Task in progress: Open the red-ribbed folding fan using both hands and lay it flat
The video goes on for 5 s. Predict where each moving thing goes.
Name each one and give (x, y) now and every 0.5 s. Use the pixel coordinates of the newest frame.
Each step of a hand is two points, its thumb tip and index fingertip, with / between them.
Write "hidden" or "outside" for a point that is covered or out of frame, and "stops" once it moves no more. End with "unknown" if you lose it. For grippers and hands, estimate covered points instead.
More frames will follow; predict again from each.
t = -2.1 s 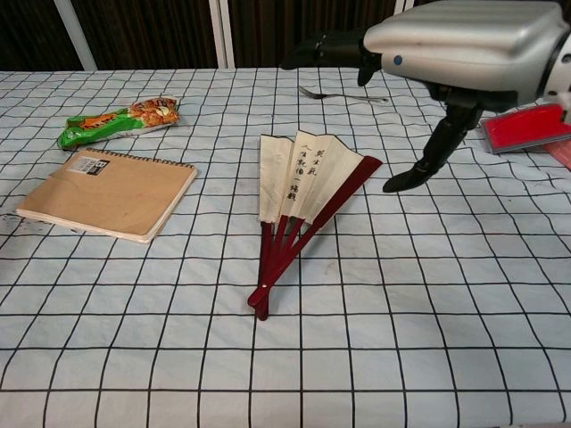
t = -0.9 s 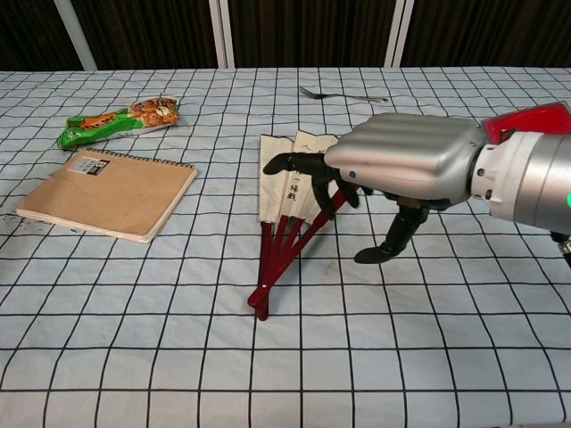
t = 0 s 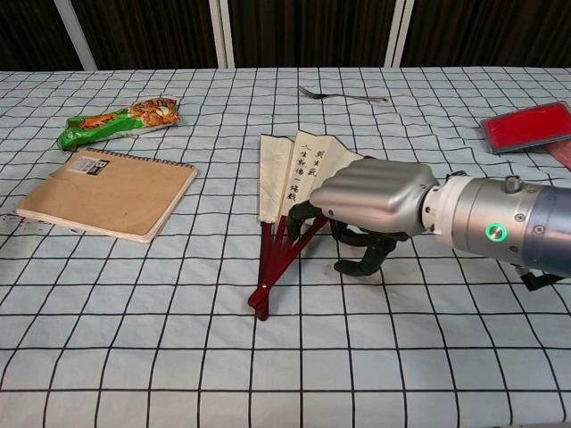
red-ribbed folding fan: (302, 198) (307, 196) (310, 197) (313, 201) (315, 210) (310, 183) (310, 142) (313, 104) (312, 79) (311, 55) (305, 43)
right robot hand: (335, 266)/(294, 239) (337, 261)/(305, 243) (341, 266)/(310, 246) (342, 272)/(314, 251) (324, 240)/(319, 250) (309, 176)/(309, 199) (312, 106)/(311, 138) (319, 39)/(314, 68) (323, 0)/(318, 12) (326, 0)/(319, 0) outside

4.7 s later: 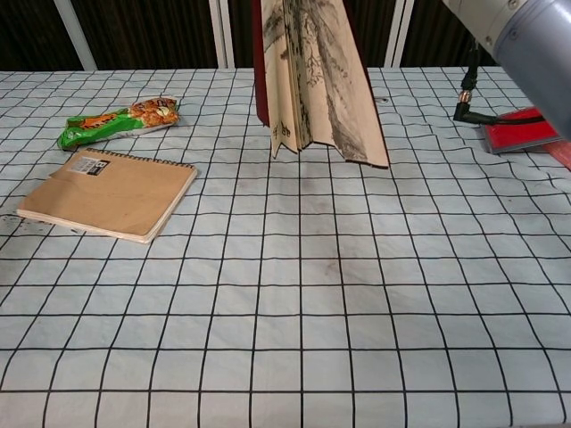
red-ribbed folding fan: (310, 46) (302, 40) (262, 25) (252, 26) (243, 27) (268, 29) (319, 26) (334, 22) (324, 66) (256, 153) (262, 191)
right robot hand: (326, 0)/(319, 0) outside outside outside outside outside outside outside outside (482, 31)/(471, 22) (502, 47)/(506, 24)
left robot hand: outside outside (91, 103)/(122, 34) (157, 95)/(185, 35) (187, 82)/(207, 41) (147, 45)/(154, 29) (113, 7)/(114, 0) (127, 9)/(124, 0) (132, 22)/(139, 5) (106, 67)/(133, 30) (65, 126)/(96, 49)

